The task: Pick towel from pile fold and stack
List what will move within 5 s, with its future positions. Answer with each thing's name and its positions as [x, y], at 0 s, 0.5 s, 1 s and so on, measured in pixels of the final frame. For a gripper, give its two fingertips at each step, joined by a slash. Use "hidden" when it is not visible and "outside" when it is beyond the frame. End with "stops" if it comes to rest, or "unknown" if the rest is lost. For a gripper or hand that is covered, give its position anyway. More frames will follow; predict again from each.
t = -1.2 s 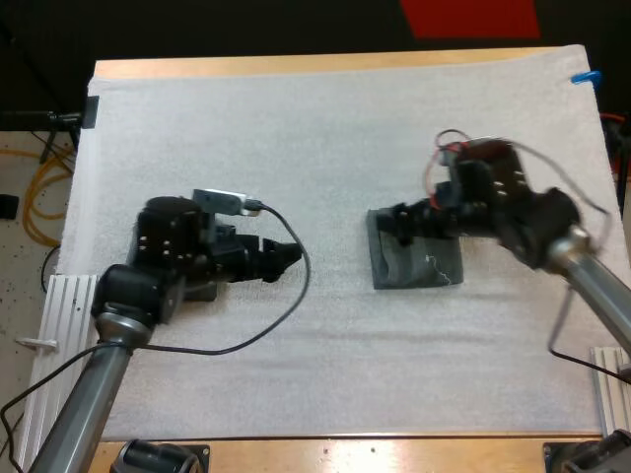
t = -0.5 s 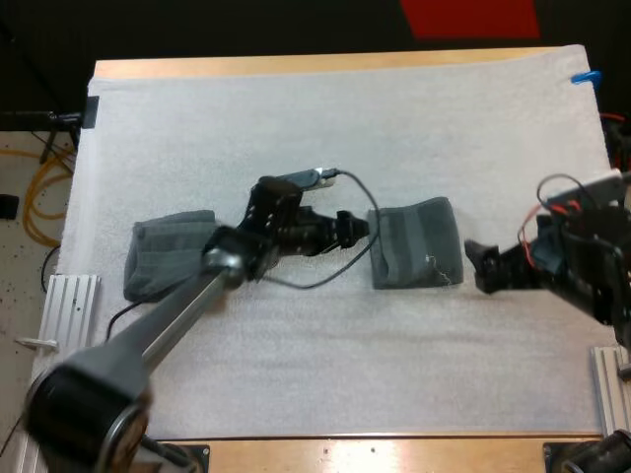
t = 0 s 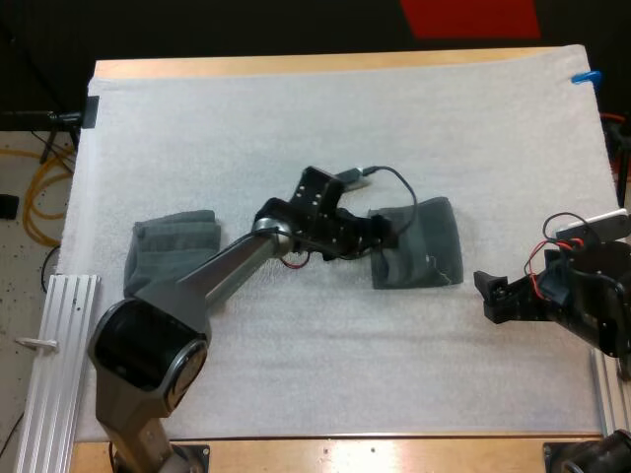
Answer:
folded dark gray towel: [415, 245] [418, 245] [404, 242] [320, 224] [225, 222] [183, 236] [182, 242] stops
robot's left gripper: [372, 249]/[407, 235] [392, 254]/[417, 243] [409, 252]/[411, 252] [354, 206]/[356, 206] [209, 203]/[211, 203] [166, 227]/[167, 227] [135, 229]/[161, 231] [139, 214]/[171, 212] [171, 183]/[204, 187] [196, 183]/[229, 191] [134, 194]/[174, 201]
robot's right gripper: [481, 282]/[543, 245] [481, 282]/[543, 245] [481, 282]/[543, 245] [481, 281]/[543, 246] [473, 281]/[533, 244] [458, 290]/[512, 250] [457, 289]/[511, 249] [456, 284]/[510, 247] [437, 267]/[489, 231] [505, 202]/[567, 181] [584, 217]/outside

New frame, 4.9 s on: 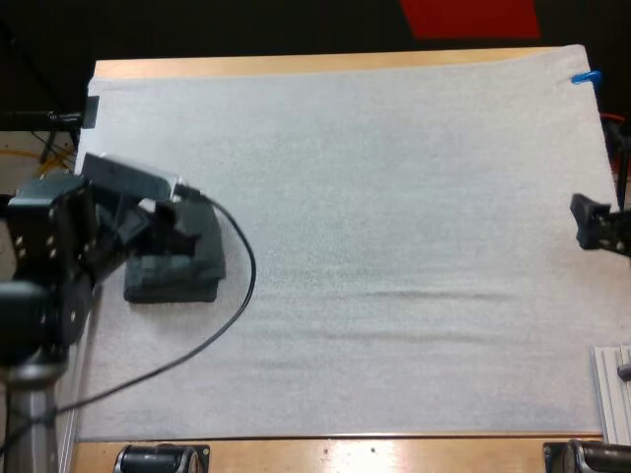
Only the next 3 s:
robot's left gripper: [148, 185]/[186, 191] [101, 276]/[146, 284] [98, 379]/[143, 387] [100, 390]/[143, 395] [115, 357]/[155, 359] [132, 340]/[169, 342] [132, 339]/[169, 341]
robot's right gripper: [578, 207]/outside [596, 270]/outside [610, 352]/outside [596, 340]/outside [593, 333]/outside [566, 331]/outside [566, 336]/outside

